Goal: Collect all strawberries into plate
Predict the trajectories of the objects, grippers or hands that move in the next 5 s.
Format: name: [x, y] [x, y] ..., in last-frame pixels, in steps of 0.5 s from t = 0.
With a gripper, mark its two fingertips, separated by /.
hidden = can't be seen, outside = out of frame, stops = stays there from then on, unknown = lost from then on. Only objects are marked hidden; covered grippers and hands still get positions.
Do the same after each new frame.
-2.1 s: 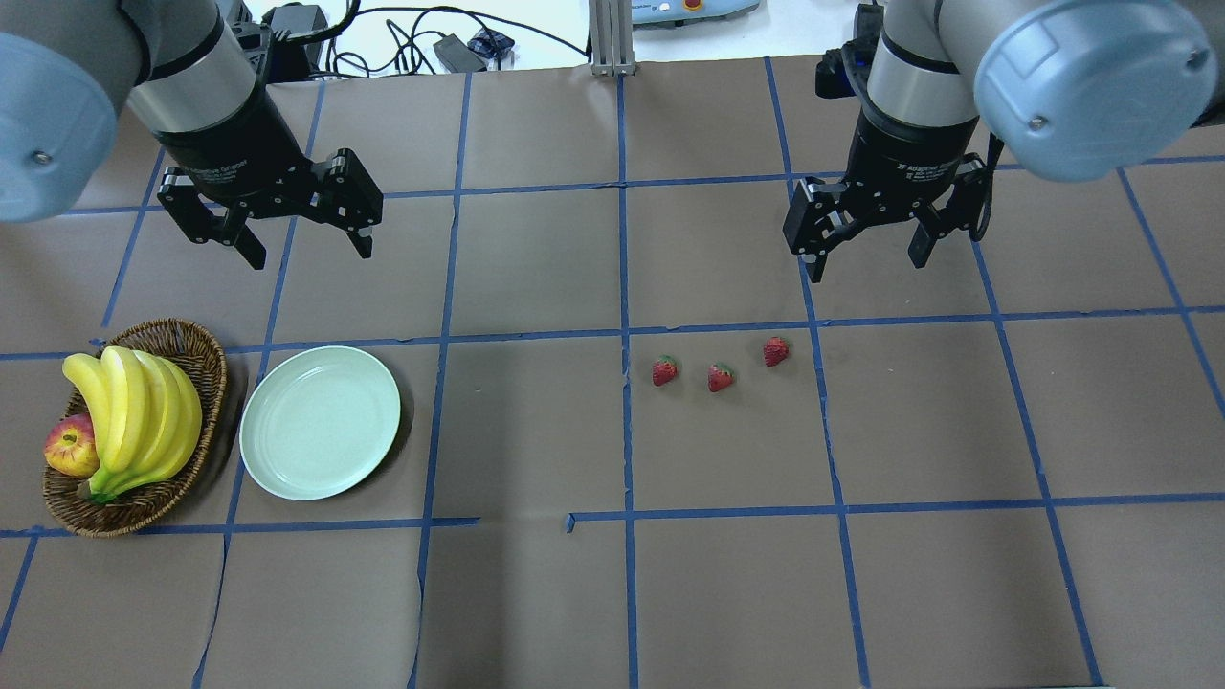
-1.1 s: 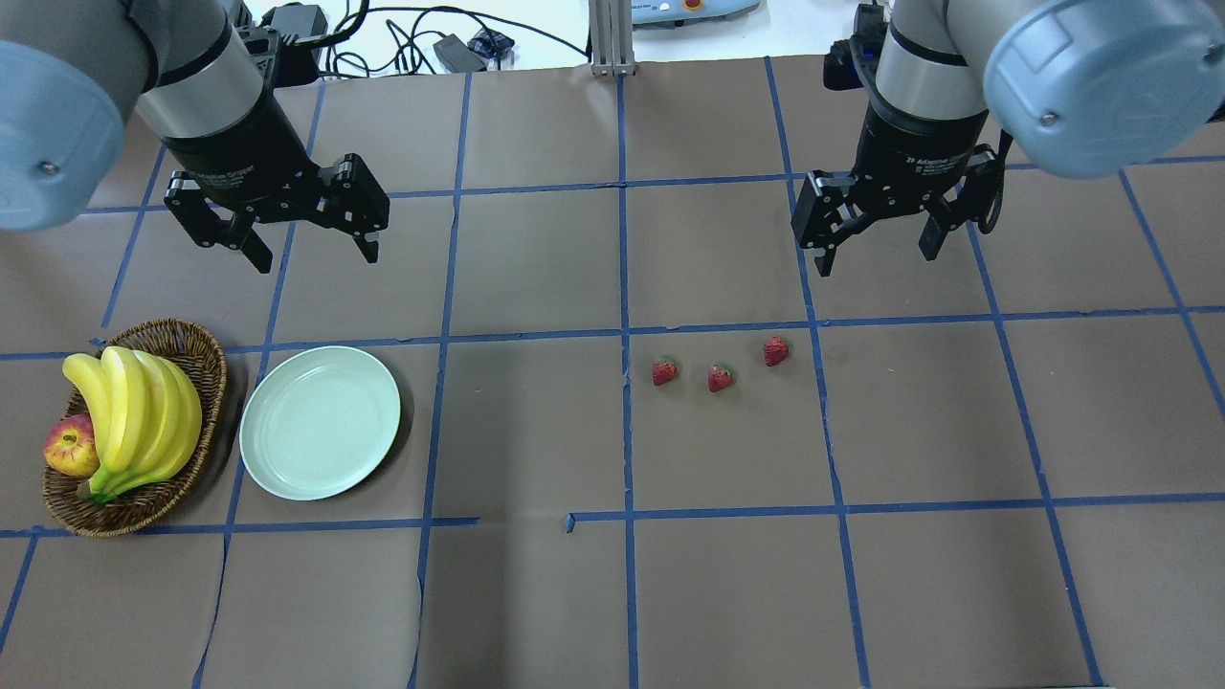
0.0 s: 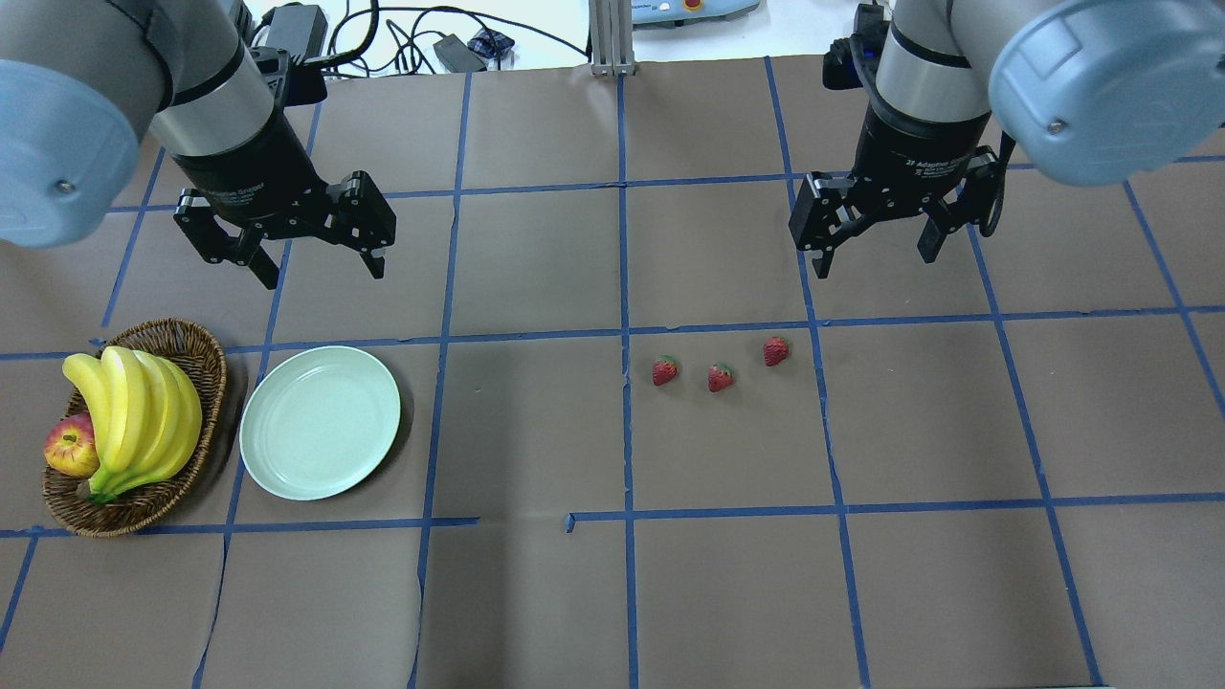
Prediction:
robot's left gripper: [282, 283]/[378, 272] [286, 286]/[382, 276] [284, 286]/[380, 276] [287, 288]/[383, 277] [286, 289]/[383, 278] [290, 294]/[386, 280] [292, 299]/[387, 285] [291, 299]/[386, 285] [291, 300]/[387, 286] [295, 309]/[390, 295] [296, 311]/[391, 297]
robot's right gripper: [823, 270]/[919, 256] [817, 276]/[912, 262] [813, 283]/[905, 270] [804, 275]/[893, 264] [783, 269]/[866, 267] [768, 291]/[843, 295] [757, 313]/[827, 326] [744, 337]/[812, 353] [747, 342]/[808, 356] [766, 349]/[800, 356] [772, 333]/[796, 337]

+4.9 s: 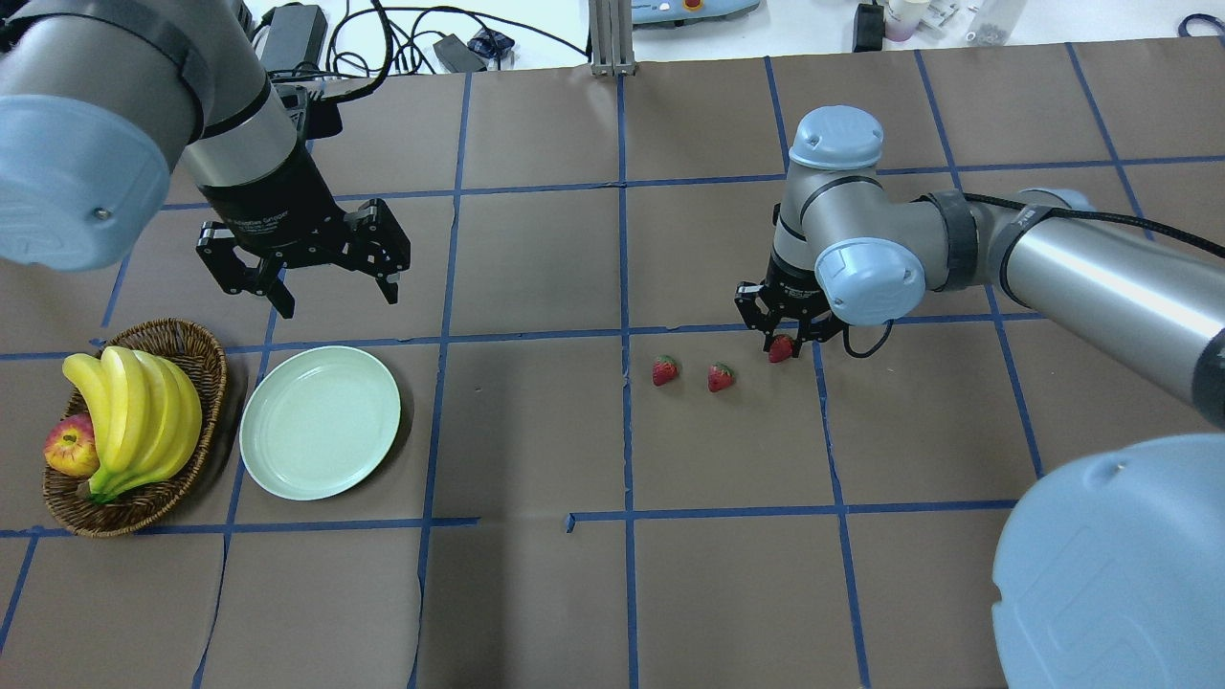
red strawberry: [781, 346] [760, 282] [693, 275] [628, 318] [602, 347] [591, 369] [582, 387] stops
robot's right gripper: [771, 346]/[795, 351] [770, 274]/[796, 279] [677, 272]/[703, 276] [604, 327]/[629, 331] [574, 364]/[598, 366] [570, 379]/[601, 382] [550, 358]/[619, 363] [591, 293]/[664, 295] [682, 292]/[755, 278] [714, 338]/[784, 322] [705, 360]/[775, 358]

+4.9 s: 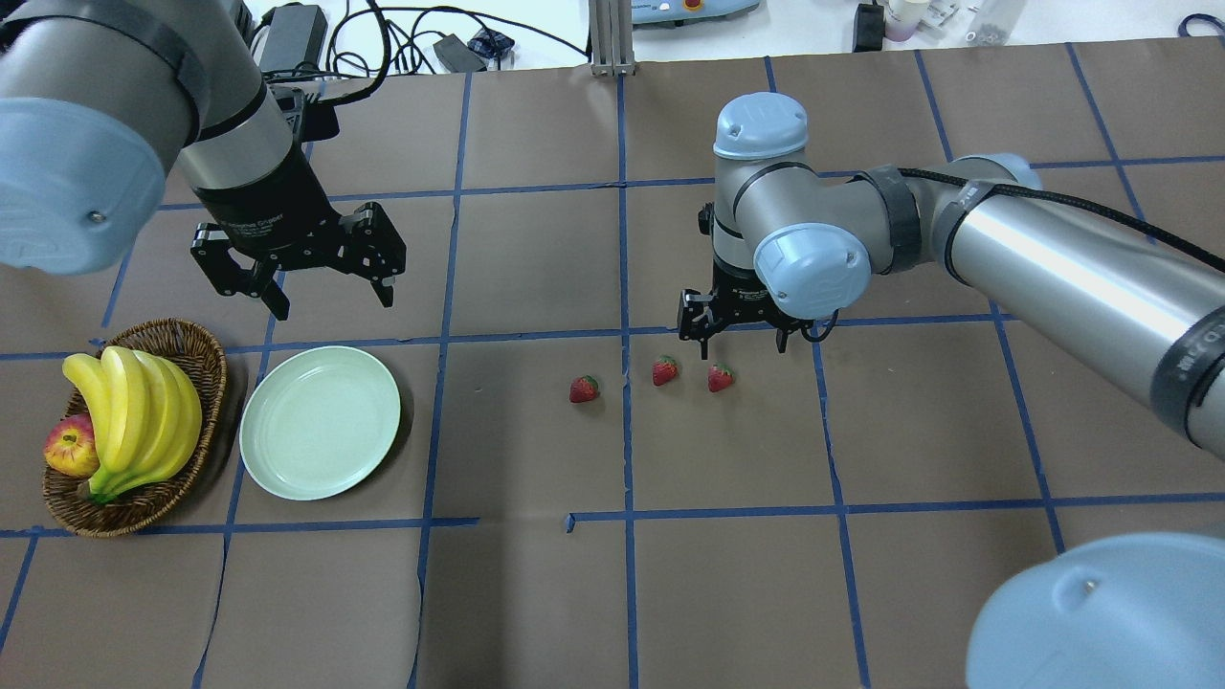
red strawberry: [720, 377] [720, 377] [728, 376] [735, 372] [732, 304] [661, 286] [581, 323] [548, 348] [530, 375] [498, 392] [498, 394]
robot's left gripper: [291, 313]/[386, 300] [292, 314]/[387, 301] [296, 325]/[390, 312] [297, 326]/[391, 313] [296, 324]/[390, 312] [274, 311]/[370, 298] [228, 301]/[328, 288] stops
robot's right gripper: [709, 353]/[779, 347] [703, 379]/[772, 379] [705, 387]/[769, 387] [727, 388]/[745, 389] [725, 325]/[743, 325] [658, 293]/[677, 293] [575, 340]/[594, 339] [534, 373]/[552, 373] [518, 399]/[539, 398] [513, 403]/[548, 401] [505, 376]/[565, 372]

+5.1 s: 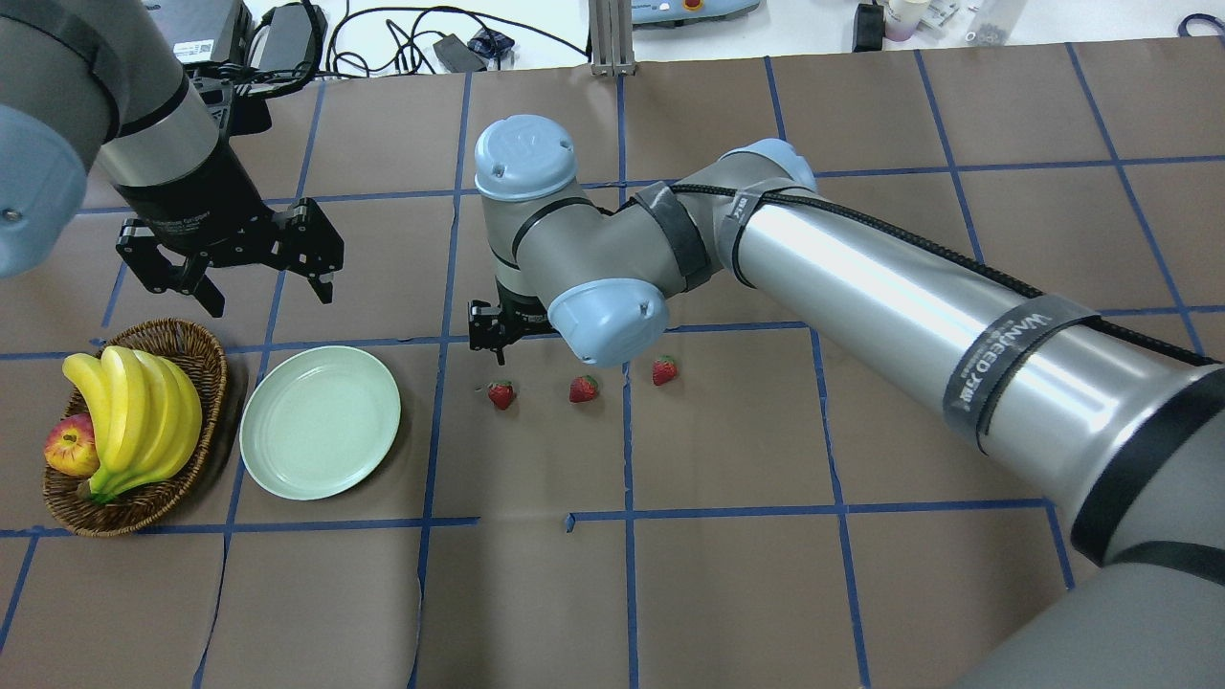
red strawberry: [664, 369] [664, 369] [664, 369] [664, 369] [664, 369] [667, 370] [675, 373] [677, 367] [670, 327] [608, 311] [557, 347]
robot's left gripper: [226, 310]/[325, 296] [227, 309]/[326, 296] [232, 312]/[330, 298] [245, 328]/[342, 315] [248, 330]/[344, 317] [248, 332]/[344, 319] [248, 334]/[345, 321] [250, 337]/[346, 325] [250, 335]/[346, 323] [250, 328]/[346, 314] [250, 326]/[347, 311]
robot's right gripper: [511, 360]/[579, 355] [597, 307]/[673, 305] [646, 324]/[718, 325] [649, 341]/[717, 342] [653, 367]/[720, 369] [652, 369]/[717, 373] [659, 372]/[705, 376] [668, 370]/[691, 372] [656, 315]/[681, 317] [590, 308]/[615, 311] [551, 346]/[575, 348]

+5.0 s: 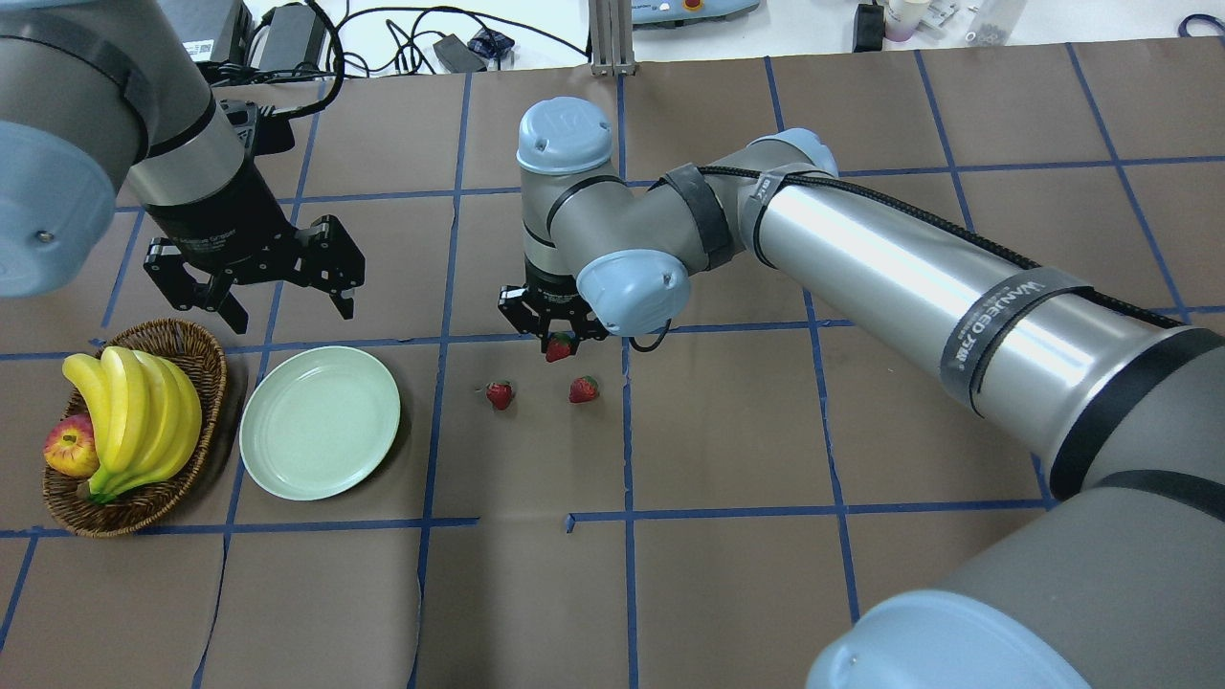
red strawberry: [557, 346] [547, 364] [541, 366] [536, 378] stops
robot's left gripper: [250, 326]/[347, 311] [252, 329]/[348, 315] [253, 331]/[349, 317] [253, 332]/[349, 319] [253, 333]/[349, 319] [261, 331]/[356, 315] [270, 324]/[364, 308] [307, 316]/[396, 302] [371, 313]/[452, 296] [421, 340]/[490, 320] [451, 360]/[508, 340]
robot's right gripper: [551, 346]/[575, 348] [538, 366]/[562, 369] [535, 368]/[558, 371] [525, 376]/[553, 378] [515, 372]/[561, 375] [511, 343]/[573, 346] [563, 300]/[642, 303] [675, 268]/[762, 265] [737, 253]/[827, 249] [774, 251]/[866, 246] [781, 254]/[872, 251]

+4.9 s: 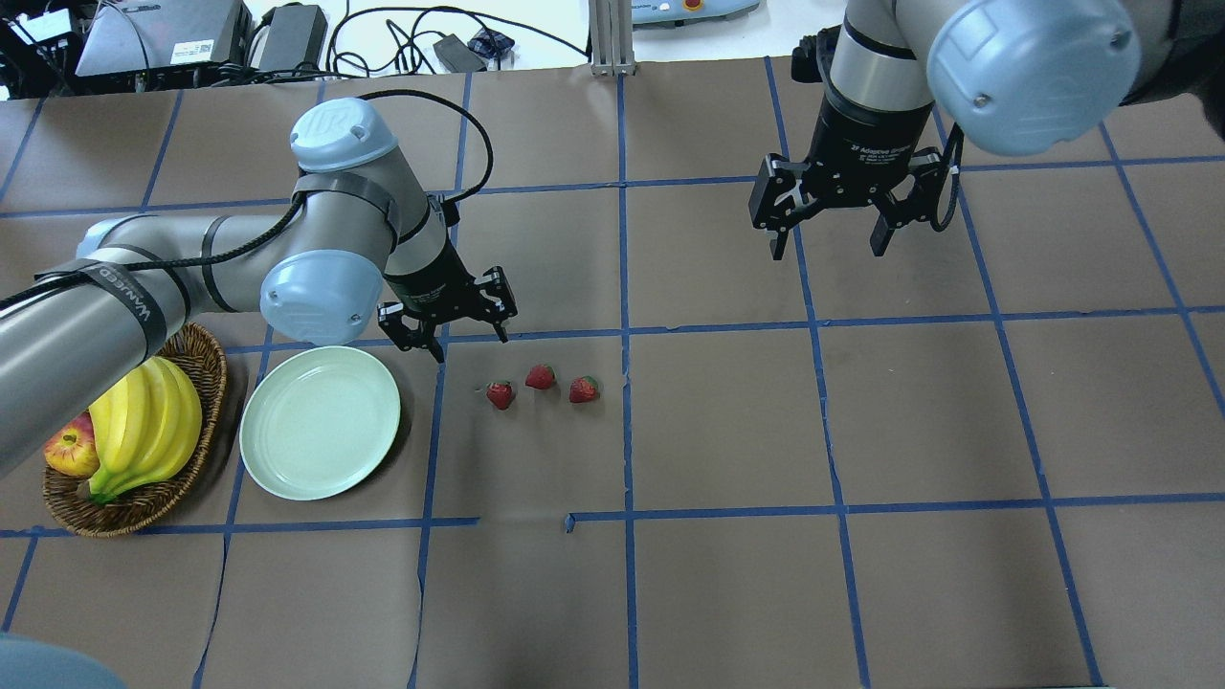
red strawberry: [500, 394] [500, 394] [500, 394] [501, 394] [502, 394] [502, 394] [498, 394] [483, 389] [422, 358] [333, 370] [312, 385]
robot's left gripper: [442, 355]/[501, 335] [467, 373]/[521, 353] [472, 384]/[525, 364] [472, 393]/[525, 371] [469, 401]/[522, 378] [465, 403]/[520, 380] [467, 413]/[519, 392] [479, 407]/[501, 399] [423, 369]/[447, 365] [308, 379]/[334, 378] [275, 417]/[308, 418]

